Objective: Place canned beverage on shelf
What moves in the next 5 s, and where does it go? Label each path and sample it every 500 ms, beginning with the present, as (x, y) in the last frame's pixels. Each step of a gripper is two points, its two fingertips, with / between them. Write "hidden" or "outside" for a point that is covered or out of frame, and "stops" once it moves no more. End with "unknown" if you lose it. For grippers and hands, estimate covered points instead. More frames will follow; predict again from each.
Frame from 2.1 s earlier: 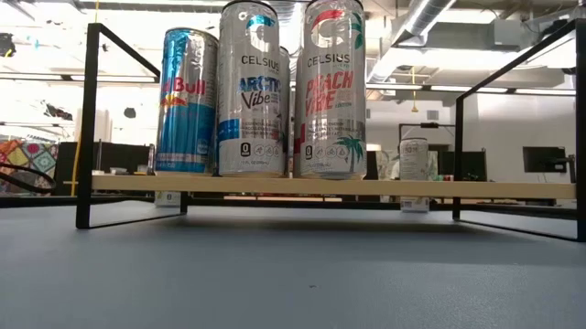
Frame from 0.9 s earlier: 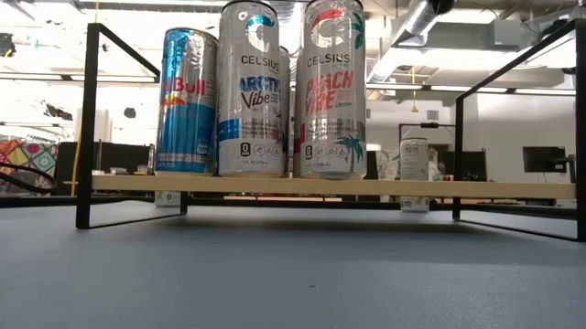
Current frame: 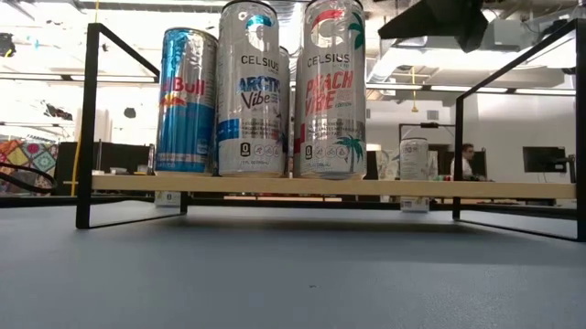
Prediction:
Celsius Tropical Vibe can: (414, 175) (414, 175) (414, 175) (414, 175) (414, 175) (414, 175) (414, 175) (414, 175) (414, 175) (414, 175) (411, 132)
robot's right gripper: (373, 0)/(380, 36) (373, 19)/(376, 34) (361, 30)/(364, 43) (358, 32)/(362, 45) outside (425, 19)/(439, 29) (413, 95)/(439, 95) (397, 129)/(423, 130) (398, 163)/(425, 163) (408, 167)/(424, 166) (409, 139)/(425, 136)

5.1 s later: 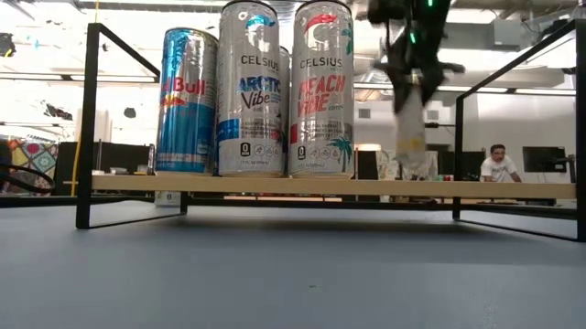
Celsius Tropical Vibe can: (410, 121) (405, 111) (396, 106) (390, 108) (386, 113) (382, 119) stops
robot's right gripper: (403, 123)/(420, 121) (397, 71)/(421, 74) (387, 91)/(414, 90) (379, 93)/(408, 94) (381, 107)/(413, 107) (367, 109)/(403, 111) (364, 78)/(402, 85) outside/(406, 18) (390, 45)/(372, 56) (384, 68)/(363, 76) (383, 81)/(367, 90)

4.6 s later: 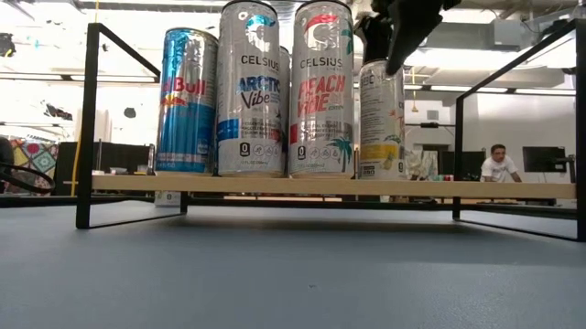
Celsius Tropical Vibe can: (381, 121) (380, 121) (378, 122) (384, 123) (390, 120) (392, 115) (387, 122) (382, 114) (381, 116) (379, 118) (378, 122)
robot's right gripper: (387, 74)/(365, 83) (381, 81)/(369, 90) (372, 83)/(377, 91) (369, 83)/(379, 90) (382, 82)/(395, 89) (382, 78)/(399, 83) (379, 91)/(395, 94) (376, 77)/(391, 81) (373, 78)/(389, 83) (374, 80)/(390, 87) (370, 83)/(385, 90)

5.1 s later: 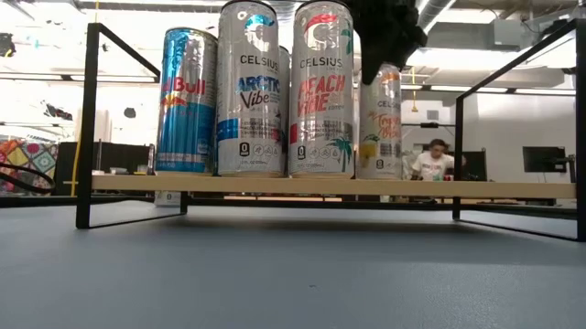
robot's left gripper: outside outside outside outside outside outside outside (188, 35)/(201, 24) (192, 79)/(205, 69) (183, 109)/(194, 108) (171, 116)/(186, 115)
robot's right gripper: (369, 84)/(384, 91) (368, 85)/(383, 92) (363, 83)/(378, 91) (362, 83)/(377, 91) (361, 64)/(377, 77) (390, 33)/(371, 44) (400, 9)/(389, 24) outside outside stops

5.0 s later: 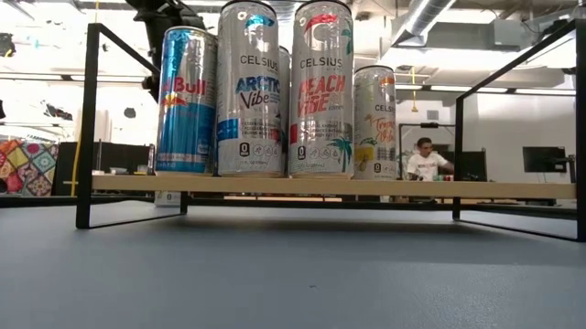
silver Celsius can: (169, 172) (169, 172) (169, 172) hidden hidden (202, 5) (234, 5) (266, 5) (286, 5) hidden hidden
robot's left gripper: (171, 116)/(186, 115) (165, 142)/(179, 143) (165, 149)/(177, 150) (169, 148)/(177, 148) (182, 78)/(185, 72) outside outside outside outside outside outside

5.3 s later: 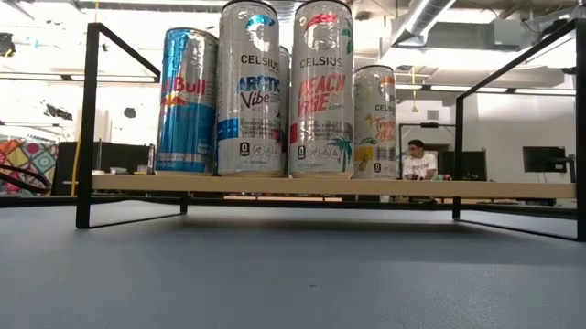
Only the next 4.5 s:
silver Celsius can: hidden hidden hidden hidden hidden hidden hidden hidden (499, 14) (465, 53)
robot's right gripper: outside outside outside outside outside outside outside outside outside outside/(457, 28)

